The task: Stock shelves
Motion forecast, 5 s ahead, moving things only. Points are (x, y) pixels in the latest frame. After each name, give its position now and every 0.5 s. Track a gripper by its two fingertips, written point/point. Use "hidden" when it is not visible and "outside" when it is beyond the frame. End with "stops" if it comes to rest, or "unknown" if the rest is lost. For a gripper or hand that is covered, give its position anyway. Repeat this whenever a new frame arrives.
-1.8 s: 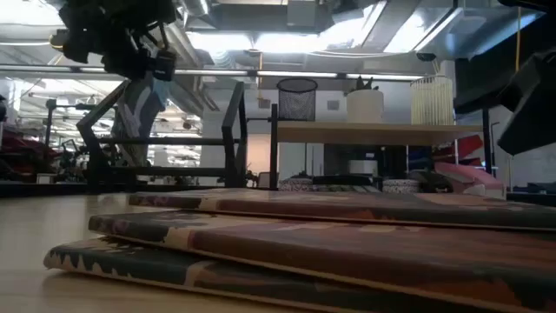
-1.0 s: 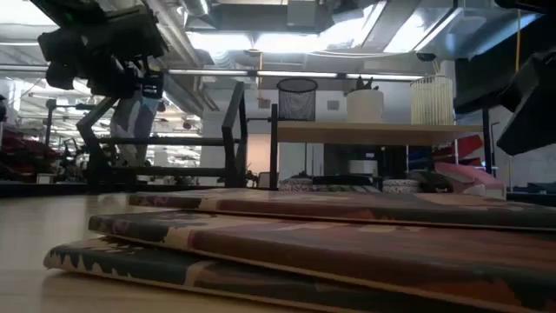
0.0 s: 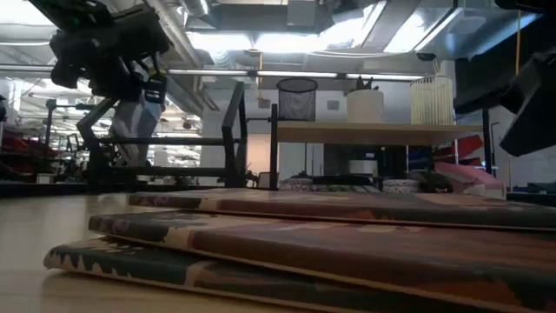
red and purple illustrated book: (339, 204) (339, 204) (339, 204) (339, 204) (339, 204) (339, 204) (336, 204) (321, 205) (306, 205) (312, 205) (333, 205)
left gripper: (135, 107)/(145, 103) (132, 90)/(148, 88) (129, 76)/(151, 76) outside outside (105, 179)/(149, 142) (90, 217)/(138, 161) (78, 224)/(134, 171) (66, 230)/(130, 181) (94, 227)/(154, 185) (150, 217)/(196, 185)
right gripper: (500, 145)/(514, 156) (502, 146)/(518, 157) (499, 142)/(514, 152) (472, 119)/(483, 126) (455, 105)/(465, 110) (448, 110)/(464, 118) (418, 141)/(457, 154) (406, 159)/(446, 171) (394, 177)/(436, 187) (380, 187)/(423, 196) (364, 193)/(407, 200)

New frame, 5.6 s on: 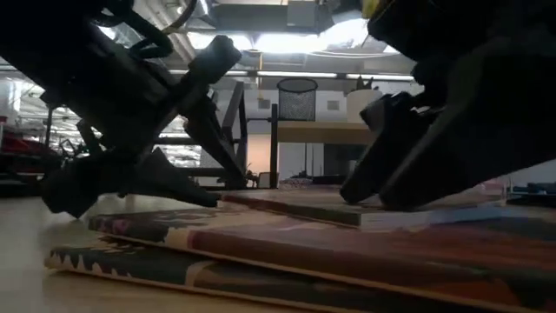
red and purple illustrated book: (358, 205) (360, 206) (359, 205) (311, 204) (247, 203) (236, 202) (222, 192) (207, 183) (190, 180) (168, 201) (165, 208)
red and purple illustrated book: (347, 243) (347, 243) (347, 243) (346, 244) (343, 245) (340, 246) (326, 250) (311, 253) (299, 257) stops
left gripper: (217, 204)/(246, 184) (204, 206)/(233, 182) (220, 200)/(249, 166) (200, 193)/(234, 153) (140, 195)/(186, 155) (100, 209)/(162, 182) (129, 209)/(175, 180) (158, 209)/(187, 178) (174, 209)/(191, 178) (123, 211)/(145, 180) (42, 211)/(65, 167)
right gripper: (346, 199)/(389, 206) (345, 151)/(372, 153) (392, 165)/(408, 168) (412, 199)/(429, 204) (396, 199)/(413, 204) (361, 189)/(375, 193) (343, 189)/(357, 193) (325, 189)/(338, 194) (310, 191)/(323, 196) (305, 200)/(320, 204) (303, 203)/(320, 207)

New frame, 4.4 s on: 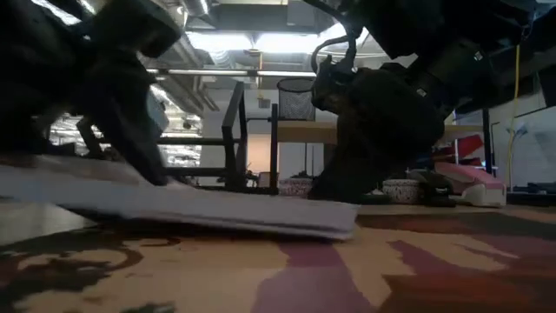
red and purple illustrated book: (169, 199) (161, 207) (178, 211) (176, 203) (170, 174) (169, 191) (168, 129) (176, 53) (171, 82) (168, 108) (159, 118)
left gripper: (143, 211)/(165, 183) (43, 209)/(66, 165) (31, 218)/(53, 179) (9, 224)/(32, 192) (53, 225)/(79, 168) (90, 191)/(107, 173) (124, 107)/(137, 99) (153, 18)/(163, 17) (163, 61)/(171, 59) (160, 93)/(167, 93) (156, 112)/(163, 111)
right gripper: (306, 199)/(320, 203) (303, 203)/(320, 207) (299, 194)/(314, 198) (280, 164)/(292, 169) (278, 182)/(293, 187) (279, 194)/(295, 199) (321, 205)/(336, 209) (353, 210)/(366, 212) (353, 210)/(369, 212) (353, 210)/(368, 212) (354, 207)/(364, 213)

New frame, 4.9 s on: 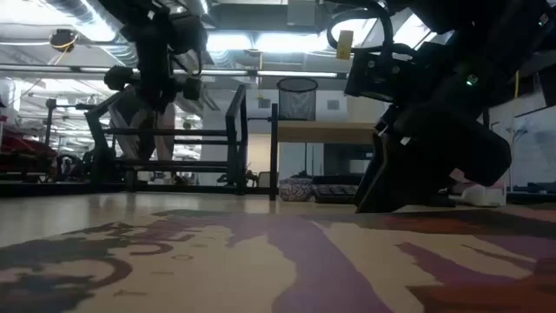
red and purple illustrated book: (159, 117) (157, 121) (156, 124) (153, 122) (149, 121) (143, 122) (139, 120) stops
red and purple illustrated book: (295, 259) (295, 259) (295, 259) (295, 259) (295, 259) (295, 259) (295, 259) (295, 259) (295, 259) (285, 243) (245, 224)
left gripper: (156, 114)/(163, 113) (152, 103)/(162, 103) (149, 92)/(160, 94) (152, 50)/(172, 58) (150, 50)/(171, 59) (139, 114)/(150, 115) (137, 106)/(145, 105) (171, 60)/(178, 61) (187, 48)/(194, 47) (256, 83)/(267, 78) (204, 158)/(215, 154)
right gripper: (354, 207)/(365, 213) (351, 206)/(361, 213) (347, 206)/(358, 213) (347, 206)/(357, 213) (346, 206)/(357, 213) (346, 206)/(357, 213) (346, 206)/(356, 212) (377, 116)/(415, 121) outside outside outside

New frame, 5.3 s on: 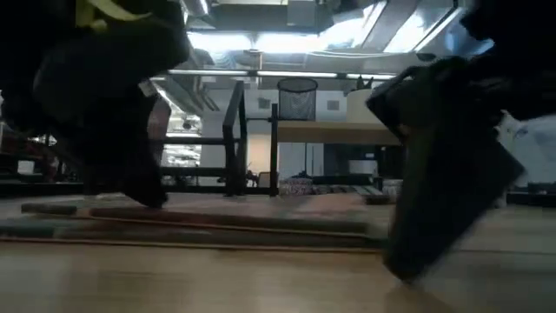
red and purple illustrated book: (217, 212) (185, 210) (210, 215) (240, 230) (242, 236) (198, 227) (169, 217) (139, 126) (175, 76) (197, 49) (175, 98)
dark green illustrated book: (195, 230) (174, 228) (184, 233) (193, 230) (191, 226) hidden hidden (191, 222) (187, 220) stops
left gripper: (153, 208)/(163, 205) (102, 193)/(118, 187) (85, 205)/(101, 198) (51, 203)/(73, 193) (55, 230)/(86, 193) (81, 220)/(112, 188) (104, 199)/(124, 186) (104, 76)/(120, 65) (153, 40)/(166, 34) (186, 24)/(195, 22) (164, 82)/(173, 82)
right gripper: (388, 261)/(407, 280) (313, 158)/(323, 166) (305, 177)/(316, 182) (333, 194)/(348, 199) (336, 205)/(349, 210) (291, 208)/(301, 214) (268, 207)/(279, 214) (381, 191)/(392, 202) (402, 171)/(414, 186) (403, 157)/(415, 173) (338, 166)/(348, 173)

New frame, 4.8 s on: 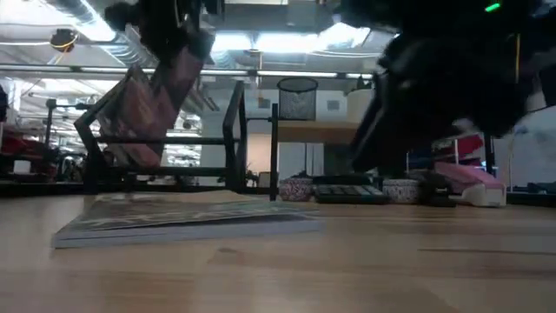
red and purple illustrated book: (176, 85) (172, 117) (152, 118) stops
dark green illustrated book: (184, 219) (184, 219) (184, 219) (184, 219) (184, 219) (186, 221) (191, 223) (199, 220) (205, 206) (204, 164) (205, 172)
left gripper: (165, 64)/(175, 63) (162, 110)/(170, 109) (153, 109)/(161, 109) (157, 88)/(167, 86) (161, 68)/(174, 64) (108, 124)/(128, 133) (86, 185)/(110, 184) (100, 215)/(127, 198) (120, 210)/(149, 194) (141, 199)/(166, 174) (136, 192)/(164, 172)
right gripper: (352, 165)/(362, 172) (317, 167)/(326, 173) (313, 166)/(321, 174) (301, 159)/(309, 170) (288, 151)/(296, 165) (278, 192)/(287, 204) (296, 186)/(305, 195) (317, 175)/(328, 182) (306, 211)/(321, 218) (282, 213)/(291, 221) (297, 215)/(305, 224)

